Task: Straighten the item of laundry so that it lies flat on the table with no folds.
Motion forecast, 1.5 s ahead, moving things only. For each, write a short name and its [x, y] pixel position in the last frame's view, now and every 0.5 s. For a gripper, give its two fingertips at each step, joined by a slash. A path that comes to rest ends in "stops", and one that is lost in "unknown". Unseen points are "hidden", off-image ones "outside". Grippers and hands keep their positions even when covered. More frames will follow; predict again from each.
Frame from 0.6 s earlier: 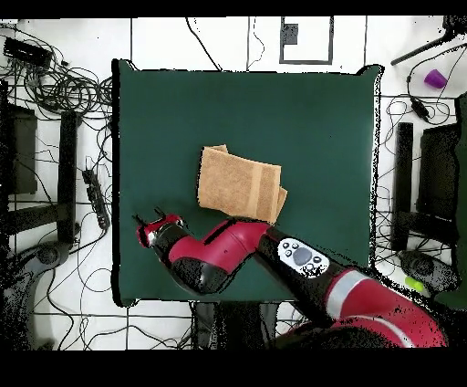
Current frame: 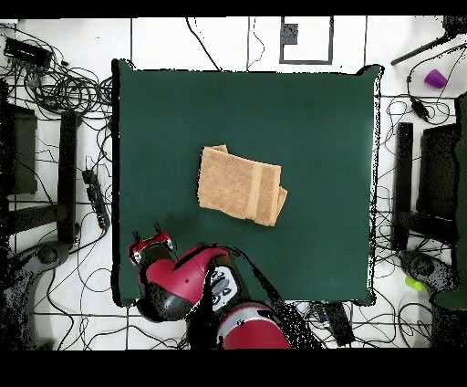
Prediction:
gripper: [141, 231]/[155, 226] [159, 222]/[174, 218] [186, 220]/[201, 218] [198, 240]/[212, 239]

